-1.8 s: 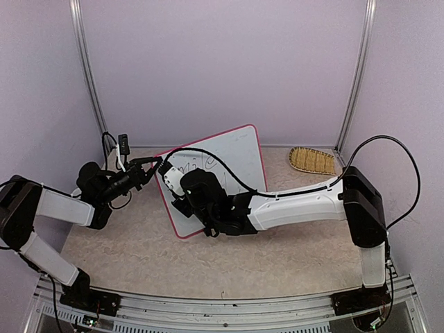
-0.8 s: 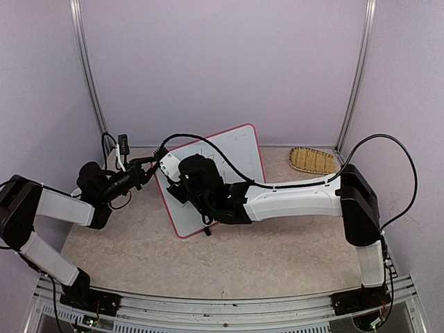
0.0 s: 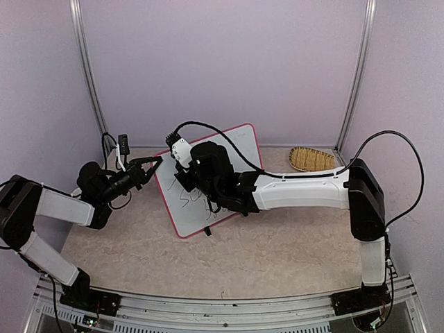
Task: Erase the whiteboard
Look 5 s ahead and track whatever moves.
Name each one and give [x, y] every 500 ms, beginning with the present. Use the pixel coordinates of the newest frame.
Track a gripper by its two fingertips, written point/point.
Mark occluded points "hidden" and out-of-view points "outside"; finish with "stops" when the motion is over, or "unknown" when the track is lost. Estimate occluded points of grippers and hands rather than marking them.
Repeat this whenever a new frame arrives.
robot's right gripper: [179, 162]/[185, 156] [175, 182]/[181, 177] [178, 195]/[183, 190] [178, 197]/[183, 192] [170, 182]/[175, 176] [176, 195]/[181, 190] [180, 197]/[185, 192] [177, 173]/[182, 168] [183, 183]/[189, 178] [188, 190]/[193, 186] [183, 177]/[188, 173]

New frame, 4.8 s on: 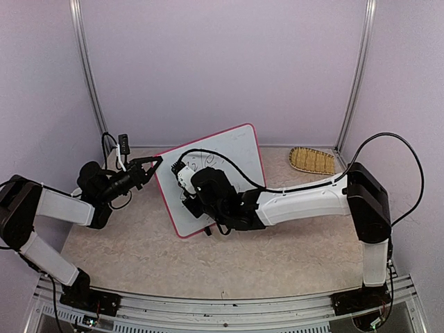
red and black eraser: hidden hidden hidden hidden [182, 164] [189, 178] [192, 183] [185, 166] [185, 159] [193, 171] [197, 179]
robot's right gripper: [188, 187]/[193, 183] [181, 173]/[186, 169] [190, 185]/[194, 181] [185, 173]/[191, 169] [184, 162]/[189, 158] [191, 179]/[196, 176] [195, 186]/[200, 183] [187, 167]/[192, 163] [186, 156]/[191, 152] [195, 173]/[200, 170] [199, 181]/[204, 178]

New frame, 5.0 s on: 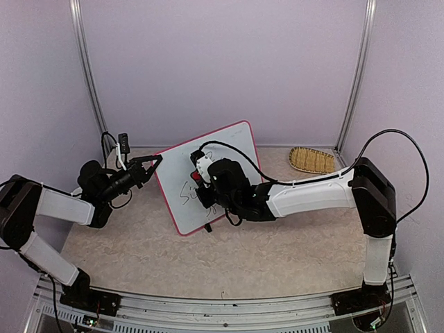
red and black eraser: [197, 180] [195, 161] [193, 155] [201, 172] [202, 174] [198, 156] [201, 156] [207, 171] [206, 168] [204, 163] [205, 160]
robot's right gripper: [199, 181]/[204, 178] [197, 164]/[202, 161] [194, 156]/[199, 153] [203, 175]/[207, 172] [203, 176]/[208, 173] [199, 156]/[204, 153] [200, 155]/[205, 152] [207, 173]/[212, 170] [209, 177]/[214, 174] [204, 160]/[209, 157] [204, 146]/[209, 143]

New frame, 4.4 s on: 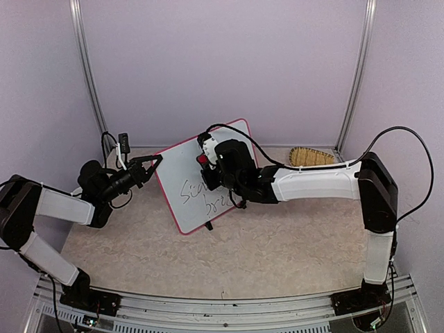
red and black eraser: [204, 163] [205, 161] [206, 158] [209, 163] [213, 171] [212, 169] [208, 157] [207, 146] [210, 152] [216, 168] [215, 164]
robot's right gripper: [205, 164]/[210, 161] [203, 147]/[209, 144] [204, 153]/[209, 150] [209, 165]/[214, 162] [214, 175]/[219, 172] [213, 172]/[218, 169] [208, 157]/[213, 154] [207, 144]/[212, 142] [210, 156]/[215, 154] [216, 170]/[221, 168] [218, 174]/[223, 172]

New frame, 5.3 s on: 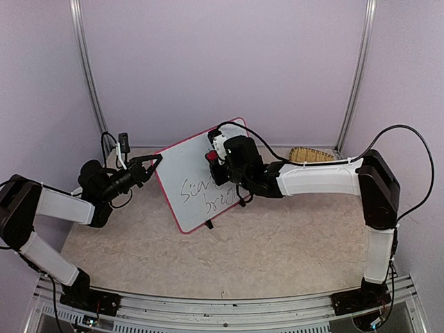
red and black eraser: [213, 160] [211, 145] [215, 153] [219, 163] [219, 160] [215, 148] [218, 151] [225, 164] [227, 169] [227, 153] [232, 135]
robot's right gripper: [213, 161]/[218, 159] [211, 146]/[216, 144] [213, 153]/[218, 151] [219, 167]/[224, 165] [220, 167]/[224, 165] [213, 148]/[218, 146] [215, 148]/[220, 146] [225, 168]/[230, 167] [227, 173]/[232, 171] [225, 151]/[229, 150] [230, 135]/[234, 134]

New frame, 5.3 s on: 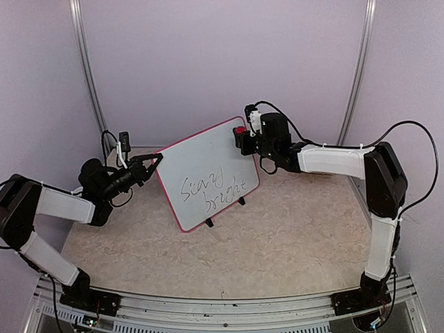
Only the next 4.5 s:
red and black eraser: [240, 135] [238, 135] [217, 143] [196, 149] [193, 150] [215, 138] [237, 130] [241, 128] [231, 130] [207, 140]
robot's right gripper: [239, 136]/[243, 135] [236, 138]/[240, 137] [215, 146]/[219, 144] [190, 154]/[194, 151] [193, 152]/[198, 150] [215, 140]/[220, 138] [237, 131]/[241, 130] [243, 129]/[247, 128] [228, 132]/[233, 130] [206, 143]/[211, 140]

